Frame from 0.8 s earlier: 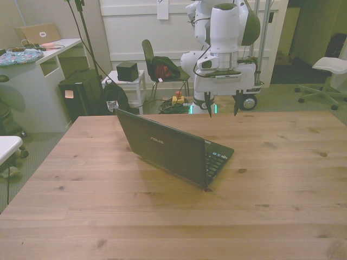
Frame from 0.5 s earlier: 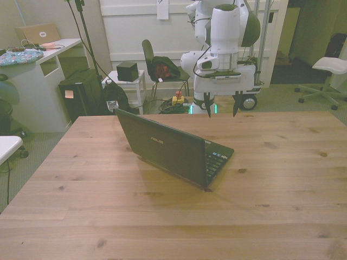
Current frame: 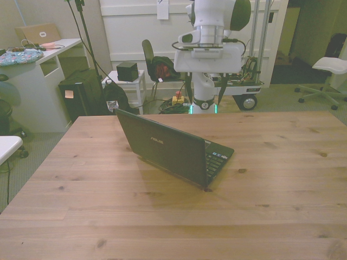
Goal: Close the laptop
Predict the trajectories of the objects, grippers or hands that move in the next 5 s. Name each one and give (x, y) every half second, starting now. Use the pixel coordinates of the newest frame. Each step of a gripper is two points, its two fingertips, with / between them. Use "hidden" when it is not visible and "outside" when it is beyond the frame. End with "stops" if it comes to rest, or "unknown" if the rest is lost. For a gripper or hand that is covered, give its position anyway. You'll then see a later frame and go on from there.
black ASUS laptop: (175, 150) (175, 150) (175, 150) (175, 150) (175, 150) (175, 150) (175, 150) (175, 150) (175, 150) (177, 145) (177, 142)
robot gripper: (191, 104)/(219, 104) (156, 104)/(182, 106) (120, 104)/(145, 109) (108, 117)/(132, 123) (126, 139)/(150, 145) (135, 146)/(157, 153) (138, 149)/(155, 155) (145, 150)/(153, 152) (159, 150)/(161, 150) (177, 145)/(178, 145) (165, 136)/(167, 136)

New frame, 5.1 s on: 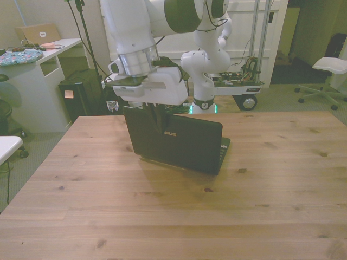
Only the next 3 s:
black ASUS laptop: (177, 141) (177, 141) (181, 137) (184, 136) (185, 138) (185, 142) (185, 145)
robot gripper: (161, 134)/(163, 134) (165, 129)/(166, 129) (180, 120)/(182, 120) (190, 122)/(192, 122) (196, 125)/(198, 125) (199, 128)/(201, 128) (190, 129)/(192, 129)

